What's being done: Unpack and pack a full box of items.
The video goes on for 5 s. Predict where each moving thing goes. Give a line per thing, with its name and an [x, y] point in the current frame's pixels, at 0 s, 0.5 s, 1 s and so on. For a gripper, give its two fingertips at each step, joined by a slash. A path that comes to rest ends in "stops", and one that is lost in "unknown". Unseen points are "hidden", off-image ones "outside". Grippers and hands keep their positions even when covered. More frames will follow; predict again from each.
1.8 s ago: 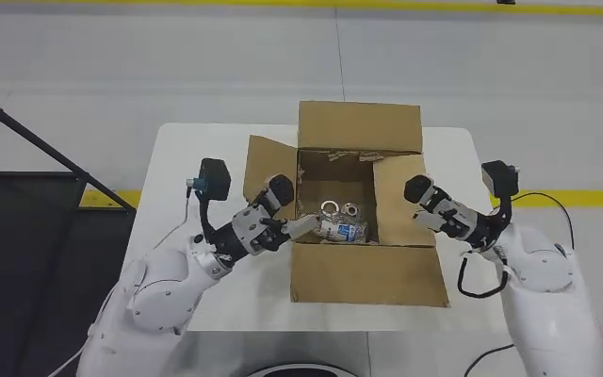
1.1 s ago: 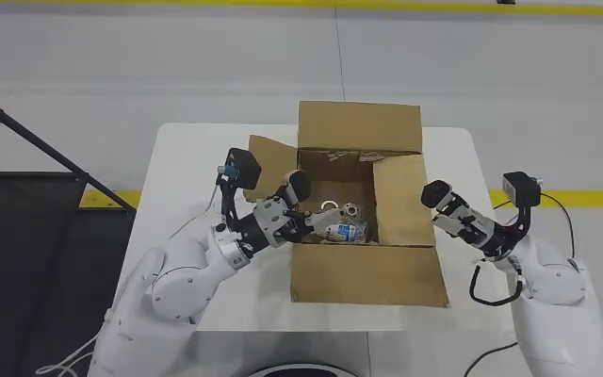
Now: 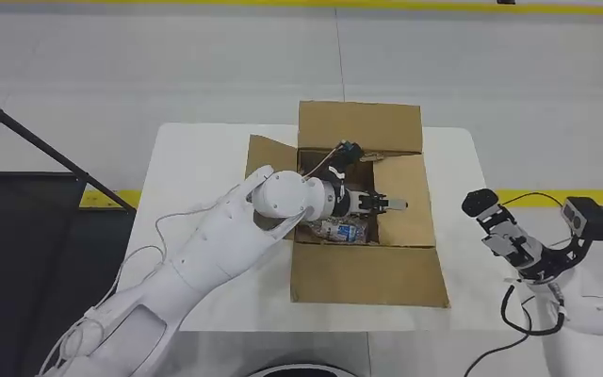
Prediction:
robot's left gripper: [362, 208]/[408, 204] [372, 209]/[414, 201] [378, 204]/[418, 193] [389, 187]/[433, 179] [431, 185]/[481, 180] [444, 199]/[495, 193] [446, 205]/[497, 198] [448, 160]/[498, 153] [343, 156]/[380, 172] [232, 196]/[229, 186] [232, 216]/[225, 202]
robot's right gripper: [488, 241]/[470, 192] [490, 246]/[471, 195] [490, 249]/[471, 197] [500, 250]/[480, 195] [557, 260]/[534, 204] [584, 267]/[557, 213] [561, 260]/[537, 210] [538, 248]/[517, 204] [472, 223]/[471, 181] [439, 227]/[443, 181] [432, 230]/[436, 185]

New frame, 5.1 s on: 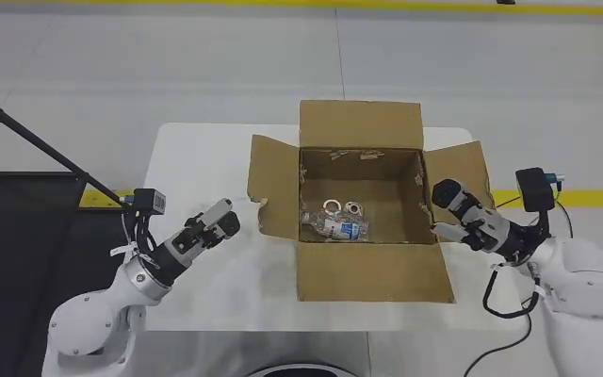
cardboard box: [367, 199] [367, 199] [367, 199] [367, 199] [364, 200] [348, 201] [341, 201] [335, 201] [330, 201] stops
clear plastic water bottle: [337, 226] [337, 226] [337, 226] [337, 226] [335, 226] [321, 226] [316, 226] [310, 226] stops
metal flange hub: [353, 209] [353, 209] [353, 209] [353, 209] [351, 210] [339, 211] [334, 211] [328, 211] stops
metal ring: [332, 207] [332, 207] [332, 207] [332, 207] [331, 207] [318, 207] [313, 207] [307, 207] stops
robot's left gripper: [232, 216]/[225, 202] [243, 228]/[255, 209] [248, 232]/[273, 218] [258, 226]/[277, 216] [257, 217]/[258, 217] [238, 215]/[238, 215] [222, 217]/[222, 216] [218, 217]/[218, 216] [215, 230]/[216, 211] [201, 233]/[192, 215] [201, 234]/[191, 216]
robot's right gripper: [432, 230]/[436, 185] [432, 230]/[436, 185] [432, 230]/[436, 185] [432, 230]/[436, 185] [432, 230]/[436, 185] [432, 230]/[436, 185] [416, 231]/[424, 186] [344, 230]/[364, 187] [336, 235]/[358, 190] [307, 220]/[339, 182] [312, 233]/[342, 197]

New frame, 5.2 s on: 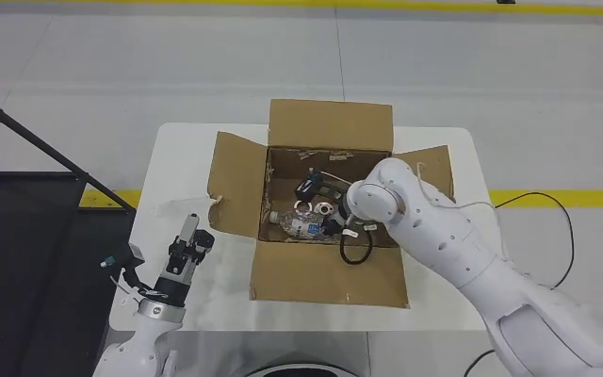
clear plastic water bottle: [305, 225] [304, 224] [302, 221] [305, 220] [315, 221] [319, 220] [316, 218] [311, 212] [311, 202] [314, 189] [315, 188]
robot's right gripper: [313, 241]/[341, 202] [318, 247]/[340, 214] [320, 237]/[335, 216] [321, 233]/[336, 211] [336, 239]/[353, 218] [325, 245]/[355, 207] [323, 243]/[351, 207] [320, 229]/[336, 209] [317, 221]/[334, 202] [320, 213]/[334, 193] [321, 212]/[335, 192]

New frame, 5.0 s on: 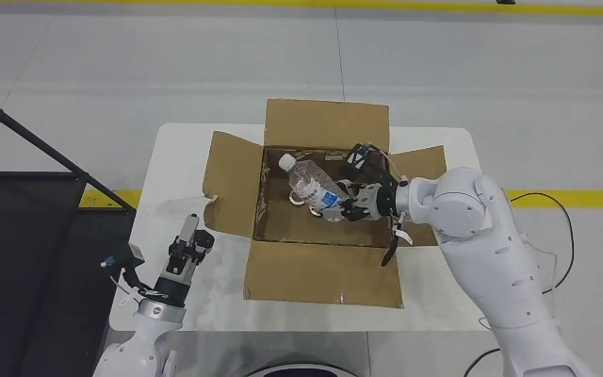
clear plastic water bottle: [315, 188] [396, 168] [461, 156] [460, 181] [459, 206] [458, 221] [458, 221] [458, 221] [458, 221] hidden hidden
robot's right gripper: [321, 212]/[335, 192] [338, 196]/[354, 176] [459, 187]/[478, 181] [464, 224]/[484, 234] [455, 232]/[476, 243] [449, 234]/[470, 244] [445, 229]/[480, 246] [454, 212]/[495, 230] [449, 158]/[507, 151] [327, 204]/[370, 165] [309, 208]/[349, 170]

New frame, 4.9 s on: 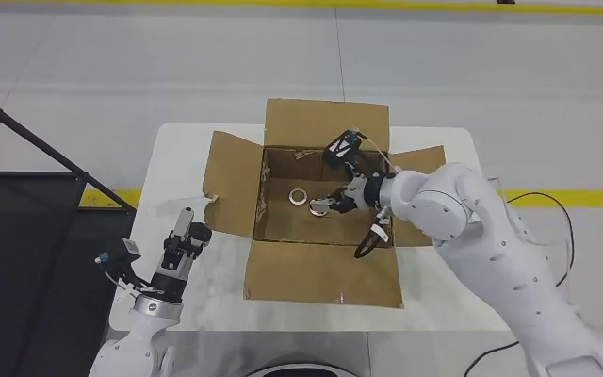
metal flange hub: [319, 207] [319, 207] [319, 207] [319, 207] [319, 207] [317, 207] [317, 206] [317, 205] [313, 199] stops
robot's right gripper: [309, 208]/[349, 170] [304, 218]/[341, 179] [308, 215]/[337, 189] [308, 215]/[330, 195] [308, 214]/[326, 198] [310, 212]/[321, 202] [310, 212]/[322, 201] [313, 207]/[320, 201] [309, 201]/[315, 194] [305, 202]/[311, 194] [312, 206]/[317, 196]

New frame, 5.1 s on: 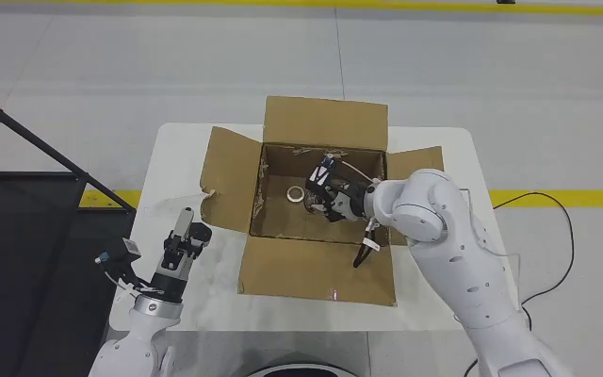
metal flange hub: [314, 202] [308, 195] [356, 187] [440, 198] [487, 232] [489, 259] [484, 268] [478, 265] [475, 263] stops
robot's right gripper: [312, 206]/[317, 196] [307, 199]/[313, 189] [342, 194]/[348, 182] [448, 199]/[460, 192] [483, 233]/[496, 231] [485, 263]/[497, 263] [480, 266]/[491, 267] [475, 263]/[486, 264] [468, 261]/[484, 261] [465, 245]/[513, 245] [423, 202]/[495, 164]

